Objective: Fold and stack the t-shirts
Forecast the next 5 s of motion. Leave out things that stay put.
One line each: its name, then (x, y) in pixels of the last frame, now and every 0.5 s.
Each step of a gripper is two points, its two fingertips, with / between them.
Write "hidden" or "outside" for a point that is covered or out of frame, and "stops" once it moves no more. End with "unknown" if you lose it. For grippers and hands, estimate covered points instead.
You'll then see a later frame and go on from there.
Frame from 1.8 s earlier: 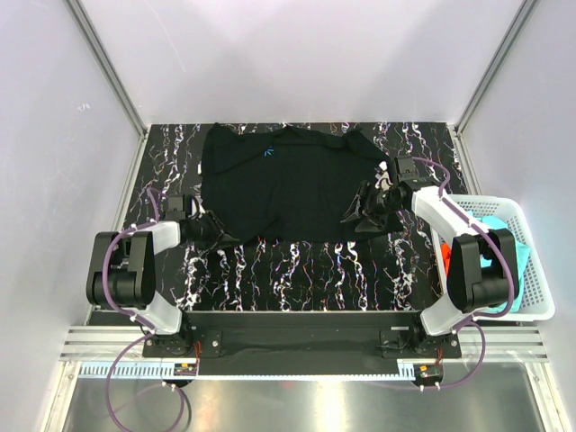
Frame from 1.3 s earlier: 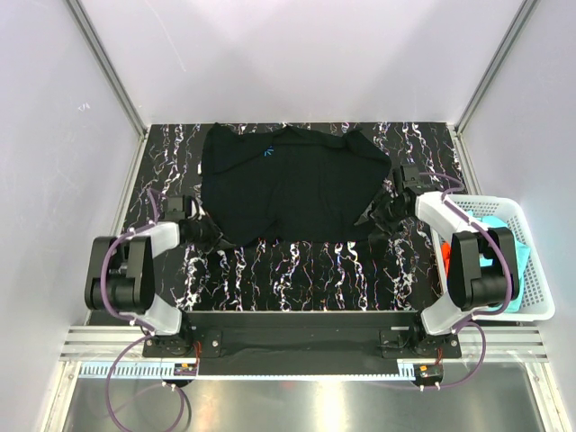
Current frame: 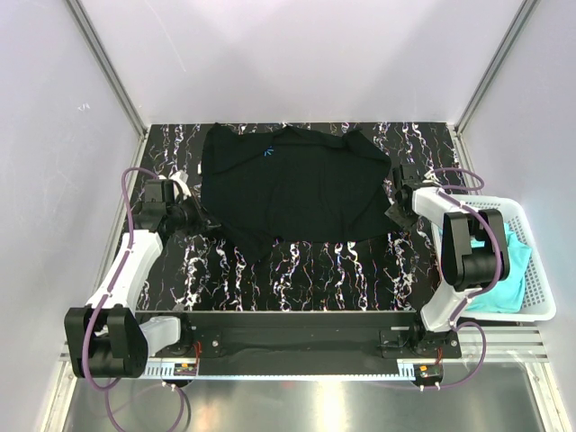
black t-shirt: (292, 188) (292, 188) (286, 175) (279, 159) (262, 162) (257, 189) (292, 161) (265, 136) (249, 210) (288, 223) (293, 216)
left gripper: (221, 225)/(220, 227) (221, 223)/(220, 225) (212, 181)/(210, 183) (199, 128)/(198, 132) (139, 98)/(137, 101) (69, 71)/(66, 74) (133, 2)/(130, 4) outside outside (178, 47)/(175, 50) (198, 93)/(196, 96)
right gripper: (385, 213)/(396, 224) (386, 215)/(395, 225) (391, 192)/(397, 198) (396, 161)/(400, 165) (426, 121)/(429, 124) (466, 67)/(468, 69) (457, 32)/(460, 34) (497, 37)/(501, 37) (477, 52)/(481, 51) (402, 74)/(404, 76) (384, 100)/(386, 102)

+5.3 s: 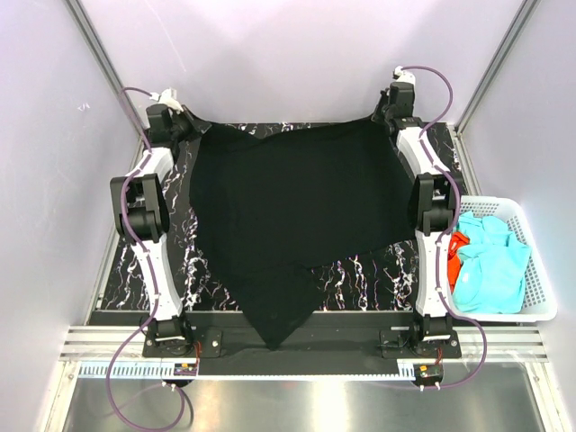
black t-shirt: (297, 212) (297, 213) (299, 219) stops
left gripper: (212, 124)/(210, 127) (220, 148)/(218, 150) (229, 169)/(227, 172) (231, 186)/(229, 188) (226, 190)/(224, 192) (218, 192)/(216, 194) (221, 195)/(219, 198) (223, 198)/(221, 201) (223, 203)/(221, 205) (223, 205)/(221, 207) (224, 210)/(222, 212)
right gripper: (372, 118)/(373, 120) (370, 130)/(372, 131) (381, 129)/(383, 131) (390, 131)/(392, 132) (390, 138)/(391, 140) (391, 139)/(393, 140) (392, 140)/(393, 142) (392, 141)/(393, 143) (392, 143)/(393, 145) (392, 146)/(394, 148) (392, 152)/(393, 154)

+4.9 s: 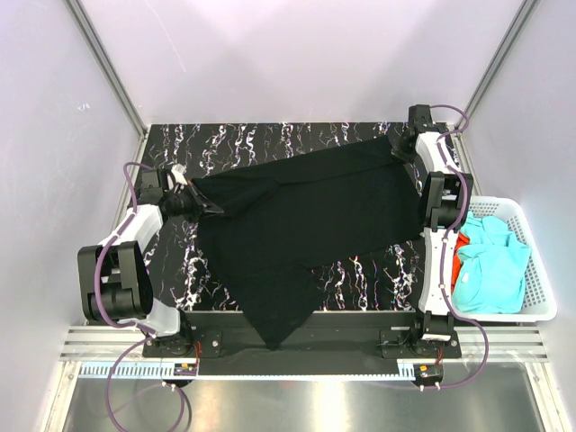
left gripper: (224, 212)/(222, 213) (221, 204)/(219, 206) (220, 204)/(219, 205) (220, 209)/(212, 215) (210, 191)/(198, 201) (204, 182)/(193, 191) (203, 182)/(197, 186) (200, 181)/(193, 186) (201, 181)/(190, 191) (230, 194)/(213, 207) (234, 211)/(220, 218)
right gripper: (392, 153)/(393, 155) (392, 150)/(394, 152) (392, 149)/(395, 151) (394, 152)/(402, 160) (340, 157)/(351, 165) (305, 171)/(315, 177) (300, 178)/(310, 185) (307, 181)/(316, 187) (315, 182)/(324, 188) (314, 177)/(325, 184) (309, 194)/(321, 201)

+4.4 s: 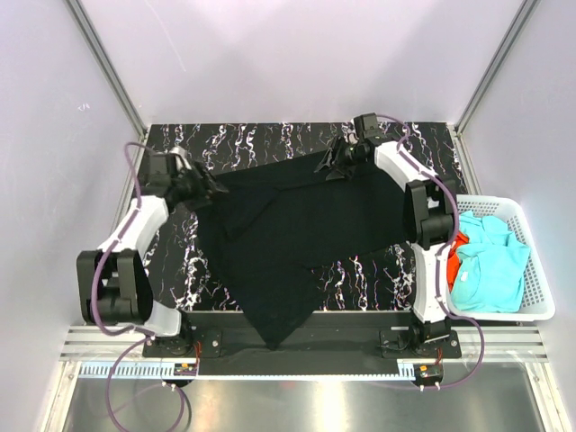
left gripper: (229, 190)/(212, 203) (233, 206)/(218, 215) (238, 223)/(224, 227) (233, 208)/(225, 210) (225, 177)/(222, 180) (228, 181)/(224, 182) (228, 182)/(225, 184) (230, 200)/(227, 202) (232, 218)/(229, 220) (236, 228)/(231, 233) (232, 220)/(223, 228)
right gripper: (315, 172)/(327, 179) (311, 189)/(322, 196) (306, 207)/(317, 213) (289, 208)/(298, 213) (266, 199)/(271, 203) (259, 202)/(265, 206) (258, 198)/(263, 203) (265, 199)/(268, 203) (272, 201)/(274, 203) (276, 207)/(281, 211) (286, 213)/(293, 218)

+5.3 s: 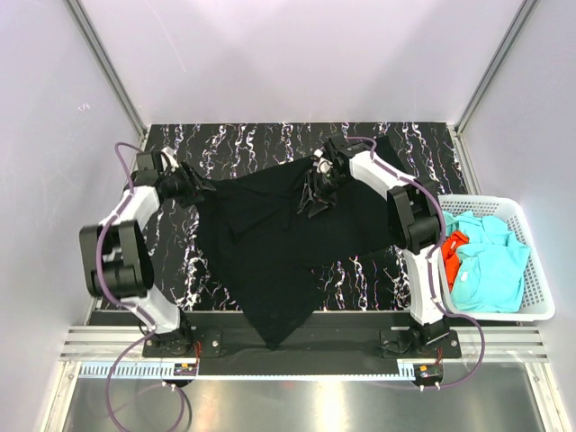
left gripper: (216, 189)/(203, 200) (213, 176)/(203, 185) (207, 177)/(200, 188) (199, 181)/(194, 188) (191, 185)/(187, 189) (206, 199)/(190, 210) (243, 233)/(228, 242) (243, 232)/(232, 240) (239, 223)/(233, 228) stops
right gripper: (298, 212)/(309, 217) (293, 216)/(302, 220) (292, 220)/(302, 224) (297, 221)/(307, 226) (301, 223)/(312, 226) (298, 219)/(309, 224) (290, 216)/(300, 223) (297, 219)/(307, 224) (289, 220)/(295, 223) (283, 221)/(288, 223) (281, 221)/(286, 224)

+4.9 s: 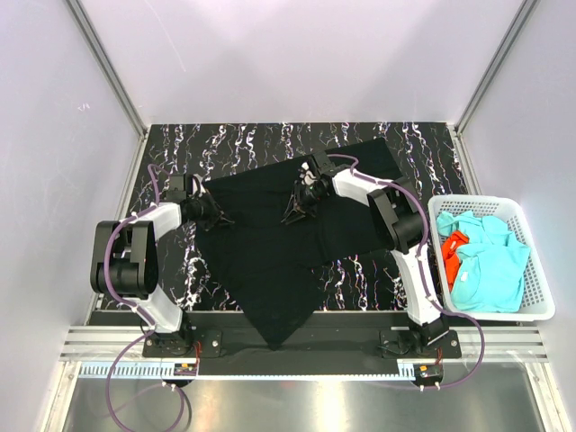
black t-shirt: (300, 222) (300, 222) (300, 222) (300, 222) (300, 222) (300, 222) (297, 221) (291, 219) (282, 215) (276, 212) (276, 212)
left gripper: (235, 222)/(231, 224) (235, 223)/(231, 225) (236, 226)/(233, 228) (239, 235)/(237, 237) (242, 239)/(238, 242) (243, 241)/(238, 248) (234, 234)/(227, 242) (222, 208)/(213, 215) (211, 186)/(201, 194) (213, 191)/(197, 200) (229, 251)/(211, 259)
right gripper: (282, 221)/(286, 224) (278, 222)/(283, 225) (278, 221)/(281, 223) (282, 218)/(283, 220) (287, 216)/(289, 218) (288, 215)/(290, 217) (303, 217)/(308, 219) (330, 213)/(339, 216) (350, 212)/(364, 215) (361, 219)/(376, 222) (364, 234)/(378, 239)

